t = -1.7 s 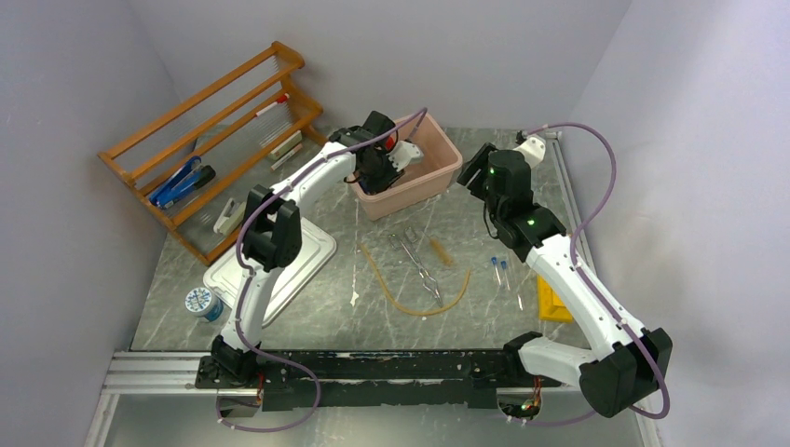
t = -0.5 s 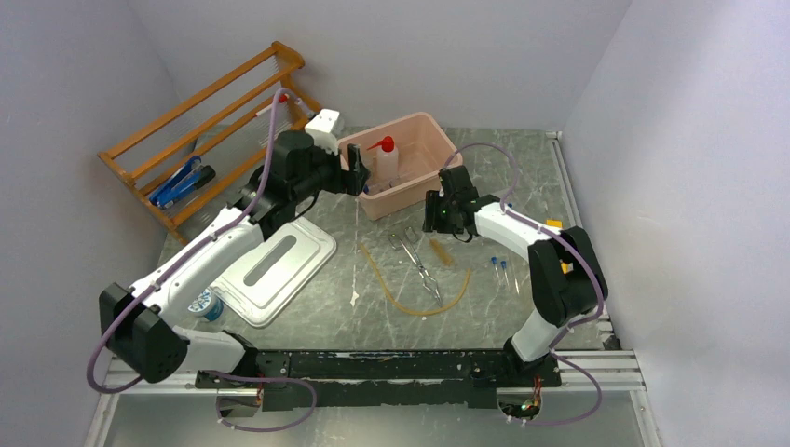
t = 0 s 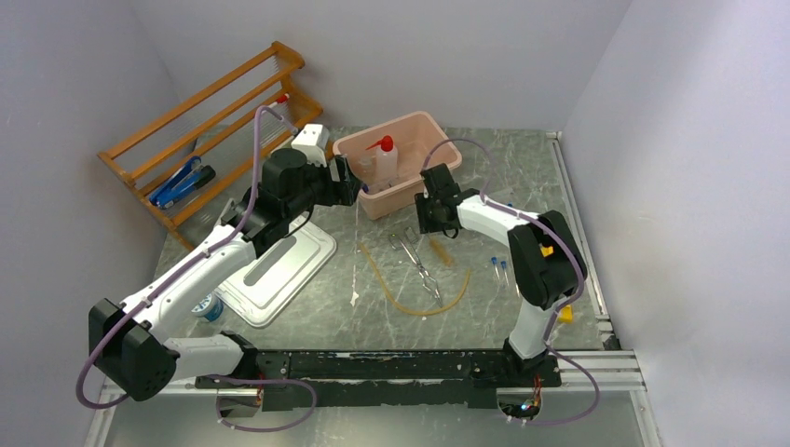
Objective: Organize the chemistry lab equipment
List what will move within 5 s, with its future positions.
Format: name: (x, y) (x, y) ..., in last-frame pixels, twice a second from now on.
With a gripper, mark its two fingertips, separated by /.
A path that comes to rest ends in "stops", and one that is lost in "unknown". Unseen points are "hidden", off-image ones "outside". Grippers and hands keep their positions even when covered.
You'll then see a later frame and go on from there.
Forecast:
tan test tube brush: (439, 251) (439, 251) (441, 256) (440, 256) (439, 257) (433, 250) (419, 233) (406, 217) (396, 200) (382, 160) (380, 175)
robot's left gripper: (332, 178)/(361, 181) (334, 177)/(362, 180) (334, 176)/(363, 179) (337, 176)/(365, 178) (340, 177)/(367, 178) (341, 176)/(370, 178) (376, 175)/(395, 182) (393, 171)/(398, 172) (396, 160)/(396, 160) (402, 125)/(402, 125) (408, 155)/(408, 155)
robot's right gripper: (422, 230)/(433, 228) (420, 229)/(427, 227) (426, 239)/(435, 237) (430, 241)/(436, 240) (428, 239)/(432, 238) (437, 223)/(437, 223) (411, 193)/(411, 193) (394, 184)/(394, 184) (386, 180)/(400, 174) (423, 150)/(444, 150) (440, 160)/(462, 162)

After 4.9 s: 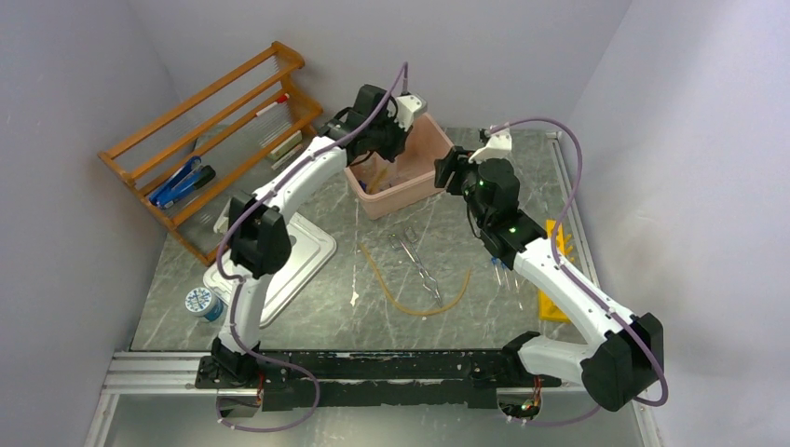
metal crucible tongs: (417, 265) (417, 265) (417, 265) (417, 265) (417, 265) (417, 265) (423, 257) (429, 226) (425, 166) (408, 137) (399, 153)
robot's left gripper: (407, 152)/(407, 152) (409, 161)/(414, 167) (414, 154)/(424, 162) (386, 141)/(406, 155) (340, 174)/(365, 185) (338, 179)/(363, 190) (337, 175)/(362, 184) (342, 170)/(372, 180) (340, 161)/(371, 167) (315, 157)/(350, 161) (304, 173)/(340, 178)
robot's right gripper: (438, 160)/(460, 162) (439, 164)/(461, 166) (433, 184)/(455, 185) (419, 236)/(442, 234) (404, 262)/(424, 258) (412, 265)/(424, 261) (422, 263)/(423, 262) (431, 229)/(432, 229) (429, 173)/(430, 173) (410, 130)/(411, 131) (408, 155)/(409, 156)

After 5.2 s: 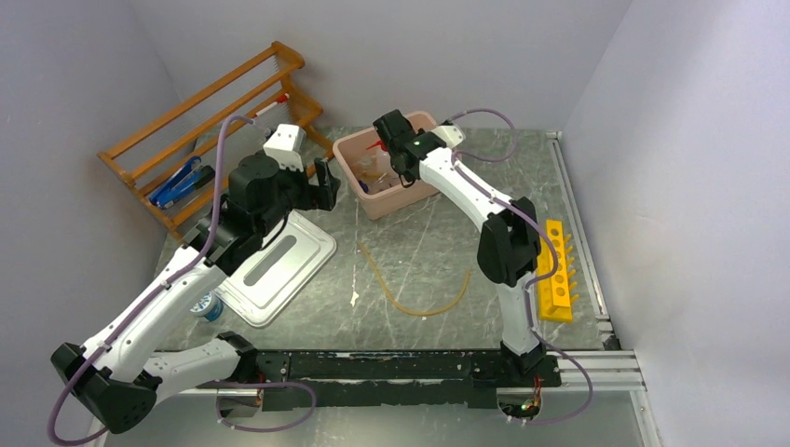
amber rubber tubing: (413, 294) (413, 294) (413, 294) (413, 294) (413, 294) (413, 294) (413, 294) (413, 294) (413, 294) (413, 294) (412, 253)
robot's right gripper: (415, 159)/(415, 160) (407, 168)/(407, 169) (405, 174)/(406, 174) (403, 168)/(405, 173) (406, 160)/(411, 171) (410, 145)/(421, 156) (405, 204)/(425, 202) (395, 287)/(408, 280) (395, 310)/(402, 305) (398, 307)/(401, 305) (386, 280)/(386, 279)

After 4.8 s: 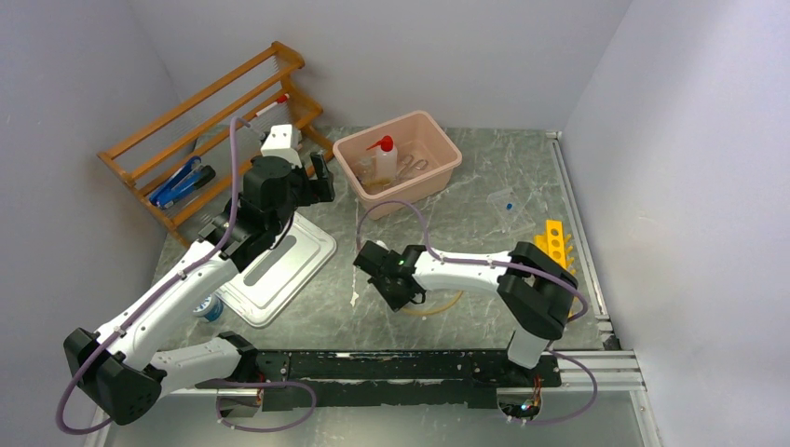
amber rubber tubing: (413, 294) (408, 190) (409, 132) (404, 142) (398, 153) (392, 164) (385, 169) stops
robot's left gripper: (295, 176)/(332, 174) (289, 170)/(326, 168) (289, 165)/(327, 163) (293, 167)/(330, 164) (295, 168)/(332, 165) (297, 169)/(334, 166) (297, 169)/(334, 167) (309, 171)/(344, 171) (325, 184)/(357, 189) (331, 182)/(362, 187) (336, 172)/(368, 177)
robot's right gripper: (398, 303)/(399, 303) (377, 211)/(377, 211) (401, 105)/(401, 105) (399, 76)/(399, 76) (392, 122)/(392, 122) (383, 151)/(383, 151) (371, 152)/(384, 156) (440, 133)/(460, 139) (513, 229)/(528, 236) (509, 250)/(523, 257) (505, 253)/(517, 259)

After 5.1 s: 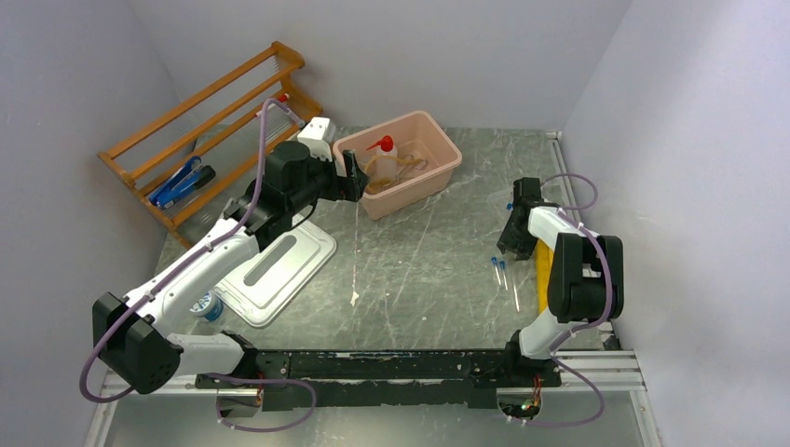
uncapped glass test tube: (516, 294) hidden hidden (474, 221) (467, 226) (462, 228) (469, 218) (469, 217) hidden hidden hidden
blue-capped test tube: (496, 270) (482, 266) (471, 262) (465, 260) stops
blue-capped test tube: (504, 274) (490, 269) stops
robot's left gripper: (336, 172)/(368, 177) (326, 172)/(359, 180) (335, 189)/(365, 201) (426, 224)/(443, 236) (464, 236)/(471, 241) (466, 240)/(467, 242) (462, 237)/(464, 240) (457, 240)/(459, 243) (431, 208)/(451, 228) (396, 214)/(417, 234) (383, 223)/(404, 244)
robot's right gripper: (506, 252)/(517, 258) (506, 248)/(512, 251) (509, 232)/(515, 235) (488, 198)/(493, 201) (480, 192)/(483, 195) (476, 189)/(483, 196) (473, 196)/(485, 203) (472, 206)/(478, 209) (507, 184)/(513, 186) (572, 179)/(579, 183) (586, 204)/(592, 208)

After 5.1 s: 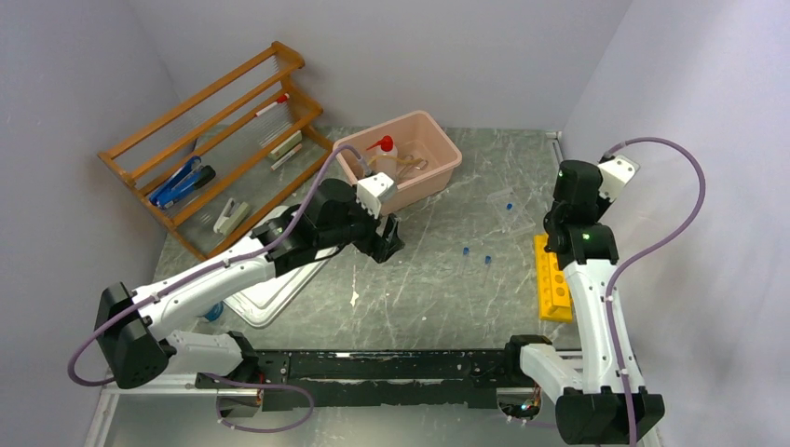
yellow test tube rack: (554, 272) (554, 272) (554, 272) (552, 264) (549, 255) (546, 246) stops
robot's left gripper: (382, 223)/(403, 243) (378, 222)/(400, 242) (375, 223)/(398, 243) (375, 228)/(398, 247) (375, 227)/(398, 246) (374, 226)/(397, 245) (374, 226)/(397, 245) (373, 224)/(398, 243) (368, 219)/(397, 238) (363, 219)/(393, 236) (362, 221)/(391, 237)
robot's right gripper: (585, 205)/(591, 210) (578, 214)/(584, 218) (583, 201)/(589, 205) (576, 208)/(581, 212) (565, 191)/(570, 195) (561, 184)/(567, 188) (557, 184)/(562, 187) (554, 164)/(579, 178) (549, 158)/(569, 173) (456, 196)/(481, 203) (447, 250)/(462, 254)

